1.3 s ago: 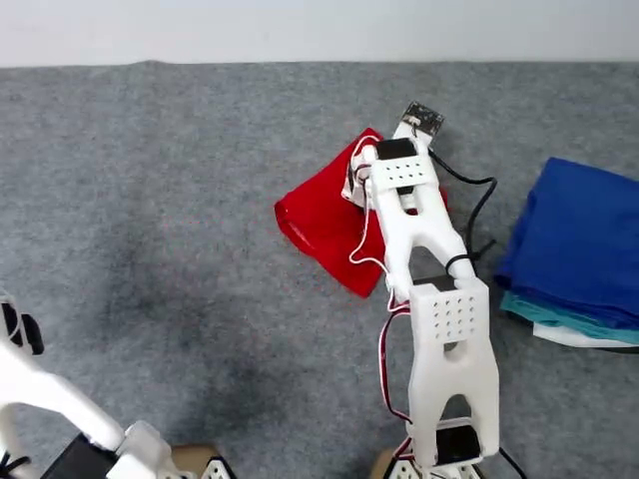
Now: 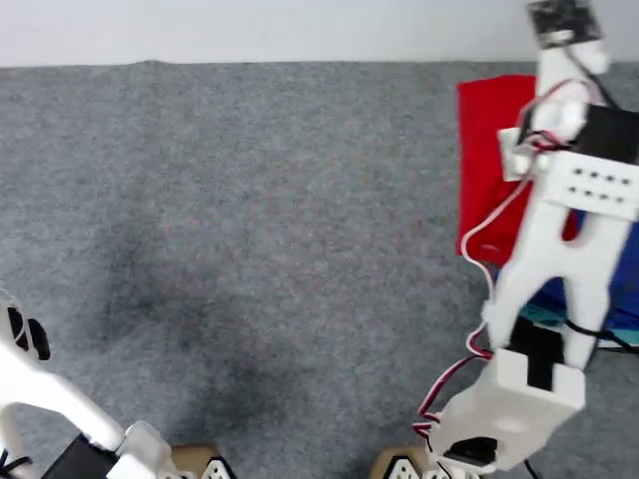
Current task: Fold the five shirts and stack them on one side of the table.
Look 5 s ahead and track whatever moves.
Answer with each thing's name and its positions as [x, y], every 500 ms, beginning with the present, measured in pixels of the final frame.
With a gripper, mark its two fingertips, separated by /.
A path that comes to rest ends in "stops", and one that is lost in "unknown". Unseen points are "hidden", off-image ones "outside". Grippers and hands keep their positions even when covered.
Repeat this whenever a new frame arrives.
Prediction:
folded red shirt: [532, 167] [582, 216] [590, 245] stops
left gripper: [34, 357]/[45, 356] [48, 345]/[59, 344] [48, 345]/[59, 344] [50, 344]/[61, 343] [53, 347]/[64, 346] [56, 350]/[67, 349] [58, 352]/[69, 351] [36, 336]/[46, 334] [128, 336]/[139, 337] [174, 332]/[185, 334] [186, 335]/[196, 337]
right gripper: [539, 169]/[550, 170] [612, 205]/[622, 207] [630, 232]/[637, 237] [619, 232]/[637, 242] outside outside outside [595, 228]/[616, 239] [525, 261]/[544, 267] [478, 309]/[491, 314] [455, 329]/[467, 332]

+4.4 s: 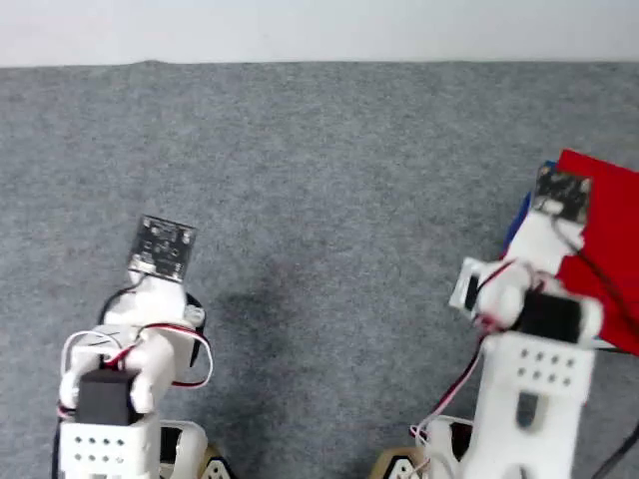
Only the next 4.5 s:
left gripper: [172, 331]/[183, 333] [183, 335]/[194, 337] [193, 339]/[203, 341] [193, 344]/[203, 346] stops
right gripper: [482, 305]/[496, 310] [459, 325]/[472, 328] [441, 344]/[452, 345] [440, 354]/[451, 355] stops

